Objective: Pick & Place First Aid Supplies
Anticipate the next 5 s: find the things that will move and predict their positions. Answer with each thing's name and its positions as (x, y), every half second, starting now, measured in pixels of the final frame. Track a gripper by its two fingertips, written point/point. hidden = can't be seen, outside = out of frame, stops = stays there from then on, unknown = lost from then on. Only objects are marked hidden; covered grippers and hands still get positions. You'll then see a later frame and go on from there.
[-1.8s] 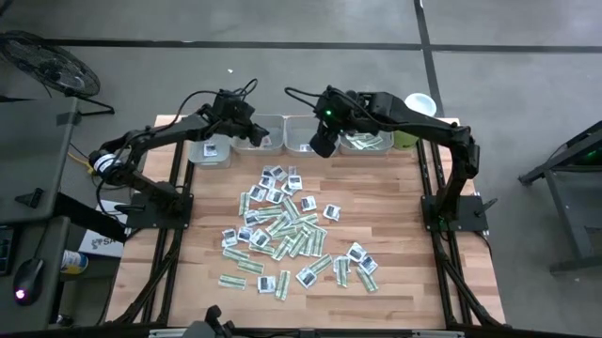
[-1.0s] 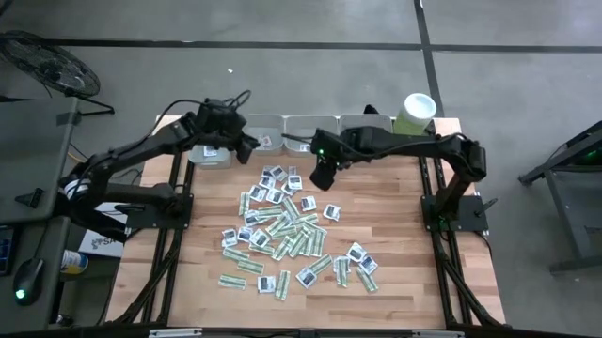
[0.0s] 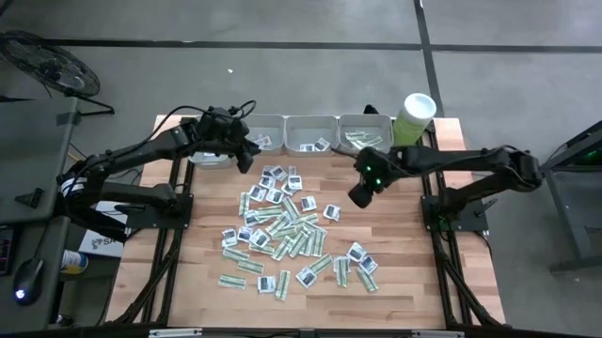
square white and blue packet: (368, 265) (368, 265) (368, 265) hidden hidden hidden hidden hidden hidden (315, 116) (314, 113)
robot's left gripper: (259, 147)/(261, 151) (261, 153)/(263, 157) (262, 154)/(263, 158) (262, 154)/(263, 158) (261, 154)/(263, 158) (261, 154)/(262, 159) (262, 153)/(264, 157) (272, 141)/(273, 145) (277, 130)/(277, 135) (290, 120)/(292, 126) (300, 121)/(302, 127)
robot's right gripper: (353, 198)/(359, 193) (362, 227)/(370, 223) (370, 254)/(380, 253) (369, 265)/(380, 264) (370, 267)/(378, 267) (376, 266)/(376, 266) (374, 250)/(374, 250) (349, 192)/(349, 192) (321, 136)/(321, 136) (315, 119)/(315, 119) (313, 116)/(313, 116)

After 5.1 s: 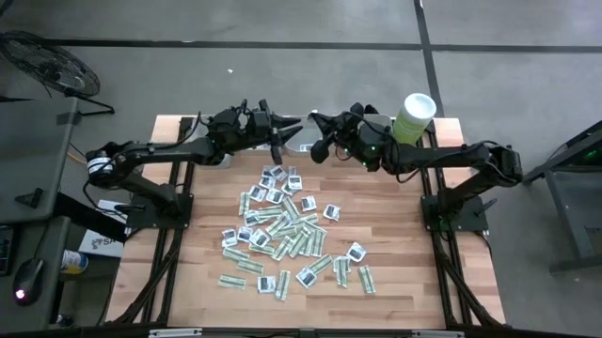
square white and blue packet: (313, 113) (311, 112) (305, 116) (304, 116) (297, 112) (269, 106) (242, 107) hidden hidden hidden hidden
robot's left gripper: (301, 120)/(303, 127) (300, 114)/(304, 125) (298, 112)/(303, 123) (301, 118)/(301, 119) (301, 118)/(301, 118) (259, 105)/(259, 105) (226, 120)/(226, 120) (222, 136)/(222, 136) (220, 137)/(225, 137) (227, 135)/(232, 137) (240, 144)/(243, 148)
robot's right gripper: (313, 115)/(313, 115) (310, 114)/(310, 114) (303, 119)/(303, 119) (303, 119)/(303, 119) (302, 121)/(305, 118) (320, 114)/(328, 106) (324, 116)/(332, 109) (326, 119)/(333, 113) (327, 134)/(334, 127) (335, 175)/(340, 169) (341, 211)/(345, 206)

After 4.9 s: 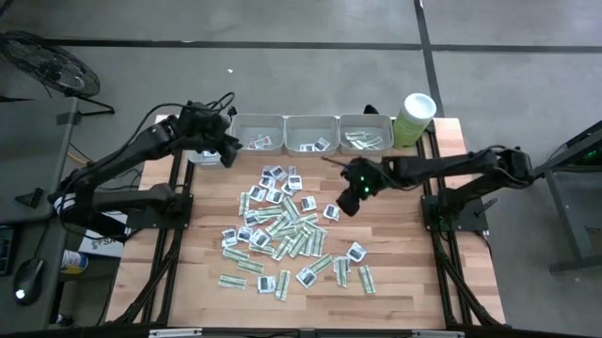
square white and dark packet: (357, 253) (357, 253) hidden hidden hidden hidden (328, 198) (322, 156) (317, 139) (312, 142) (307, 146)
robot's left gripper: (239, 142)/(243, 146) (243, 149)/(246, 154) (244, 150)/(246, 156) (243, 151)/(245, 156) (243, 151)/(245, 156) (243, 151)/(245, 156) (243, 150)/(246, 155) (241, 147)/(243, 152) (234, 151)/(236, 156) stops
robot's right gripper: (337, 203)/(341, 197) (353, 240)/(357, 234) (361, 257)/(365, 250) (364, 253)/(368, 248) (365, 248)/(366, 248) (351, 231)/(351, 231) (331, 206)/(331, 206) (323, 156)/(323, 156) (323, 136)/(323, 136) (321, 139)/(322, 139) (328, 142)/(333, 140)

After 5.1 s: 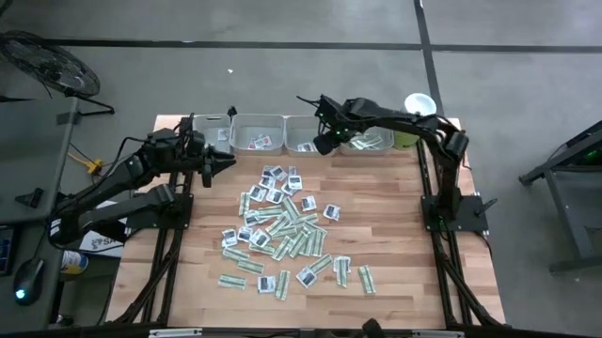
green wrapped bandage strip: (367, 280) (367, 280) (367, 280) (367, 280) (367, 280) hidden hidden hidden hidden hidden (345, 228)
robot's left gripper: (235, 157)/(236, 162) (235, 163)/(236, 168) (234, 173)/(234, 178) stops
robot's right gripper: (333, 143)/(338, 140) (347, 163)/(351, 159) (354, 215)/(356, 210) (357, 247)/(356, 241) (363, 270)/(361, 263) (367, 274)/(365, 263) (368, 272)/(367, 264) (367, 268)/(367, 265) (366, 266)/(366, 266) (363, 258)/(363, 258) (353, 214)/(353, 214)

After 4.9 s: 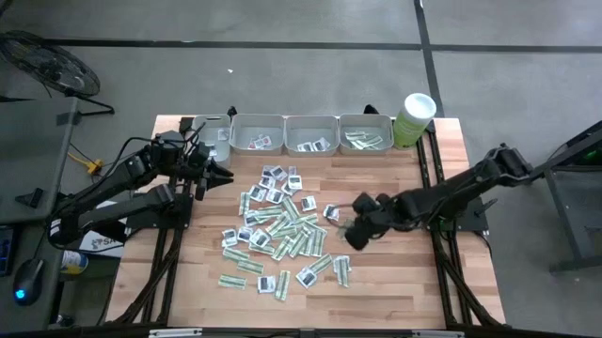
green wrapped bandage strip: (345, 228) hidden hidden hidden hidden hidden hidden hidden (357, 141) stops
robot's right gripper: (354, 223)/(354, 223) (354, 178)/(355, 178) (368, 144)/(368, 144) (367, 131)/(367, 131) (365, 134)/(365, 134) (360, 136)/(367, 137) (360, 132)/(368, 133) (347, 158)/(356, 159) (340, 190)/(349, 191) (334, 210)/(342, 211) (333, 212)/(342, 213)

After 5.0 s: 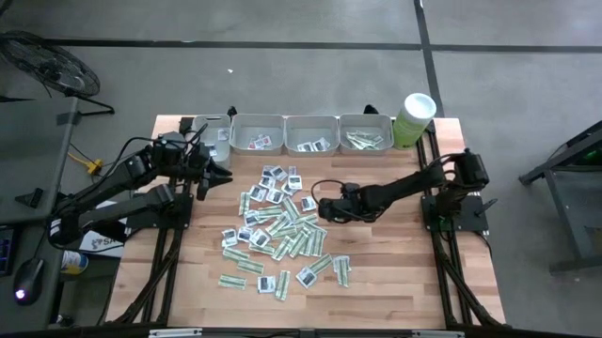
robot's left gripper: (232, 175)/(233, 180) (232, 175)/(233, 180) (232, 175)/(233, 180) (232, 176)/(232, 180) (232, 176)/(232, 181) (232, 175)/(232, 180) (232, 175)/(232, 180) (231, 168)/(232, 172) (233, 159)/(234, 163) (231, 155)/(233, 158) (230, 154)/(233, 157)
robot's right gripper: (333, 212)/(342, 213) (331, 211)/(340, 212) (331, 211)/(339, 212) (337, 212)/(339, 212) (337, 209)/(337, 209) (331, 191)/(331, 191) (320, 151)/(320, 151) (326, 127)/(326, 127) (317, 125)/(317, 125) (308, 126)/(308, 126) (310, 133)/(313, 131)

